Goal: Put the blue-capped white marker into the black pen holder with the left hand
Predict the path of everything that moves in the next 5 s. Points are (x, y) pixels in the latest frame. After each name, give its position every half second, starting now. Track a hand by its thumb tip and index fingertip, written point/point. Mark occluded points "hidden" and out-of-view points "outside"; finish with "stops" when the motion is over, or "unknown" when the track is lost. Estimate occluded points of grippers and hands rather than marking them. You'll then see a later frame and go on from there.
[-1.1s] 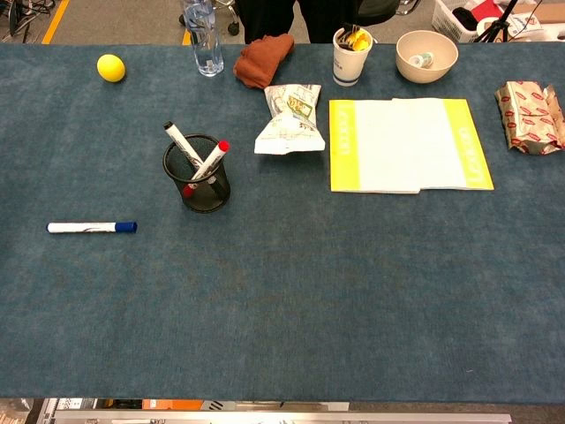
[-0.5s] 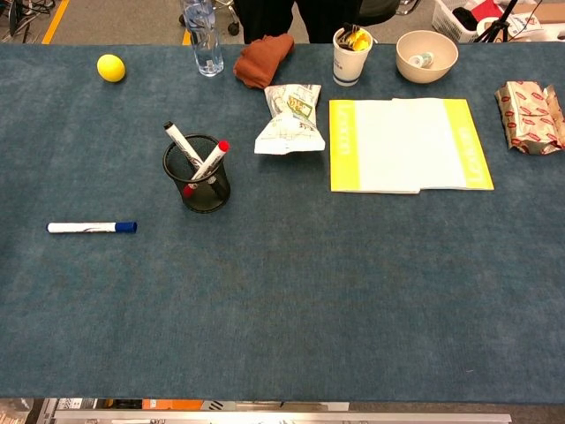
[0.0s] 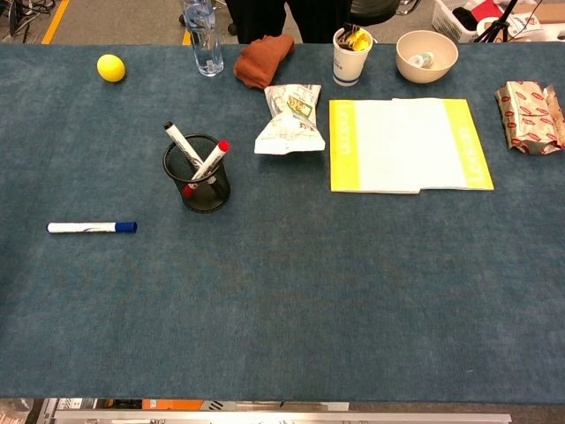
five-fingered robot hand: outside outside (19, 236)/(29, 170) (56, 251)/(67, 194) (69, 250)/(79, 202) (84, 245)/(89, 204) (90, 242)/(95, 204) (99, 240)/(101, 207) (104, 235)/(103, 210) (103, 235)/(100, 215) (101, 235)/(97, 219)

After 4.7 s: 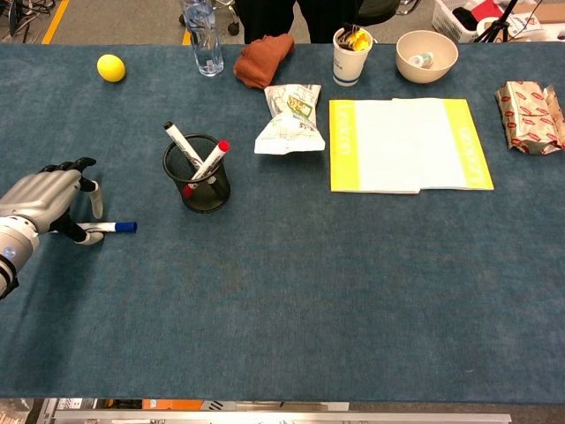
blue-capped white marker: (92, 227) (92, 227) (91, 227) (90, 222) (90, 198) (96, 170) (132, 147) (173, 130) (188, 126) (198, 146) (206, 173)
five-fingered robot hand: (102, 236)/(98, 216) (100, 234)/(96, 221) (100, 234)/(94, 223) (100, 230)/(94, 220) (100, 207)/(92, 196) (105, 180)/(96, 169) (141, 157)/(127, 147) (180, 141)/(164, 132) (197, 136)/(180, 128) (198, 140)/(189, 128) (192, 152)/(189, 105)

